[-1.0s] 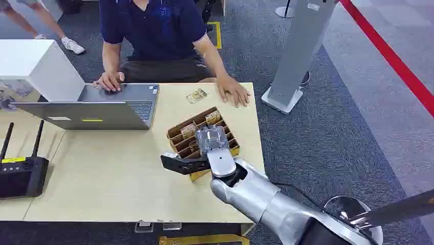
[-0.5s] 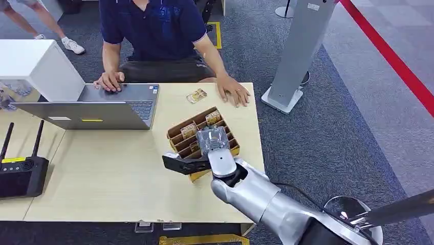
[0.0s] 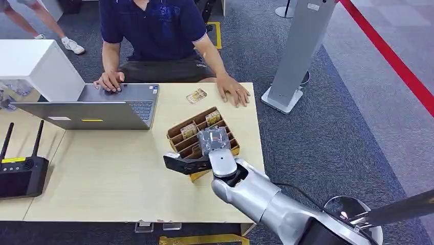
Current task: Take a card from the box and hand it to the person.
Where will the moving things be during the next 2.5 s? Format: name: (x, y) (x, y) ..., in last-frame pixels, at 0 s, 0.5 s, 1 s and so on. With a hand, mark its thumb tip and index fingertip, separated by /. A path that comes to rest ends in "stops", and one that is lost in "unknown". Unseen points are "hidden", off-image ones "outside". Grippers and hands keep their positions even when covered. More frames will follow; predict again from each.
small yellow printed card: (200, 148) hidden hidden hidden (211, 94) (212, 97)
robot hand: (204, 152)/(201, 143) (203, 152)/(200, 143) (204, 146)/(202, 136) (212, 119)/(210, 108) (217, 98)/(218, 85) (219, 102)/(220, 90)
human hand on the right: (225, 101)/(237, 106) (225, 101)/(237, 106) (221, 96)/(232, 99) (201, 79)/(211, 81) (206, 92)/(213, 92) (208, 95)/(216, 95)

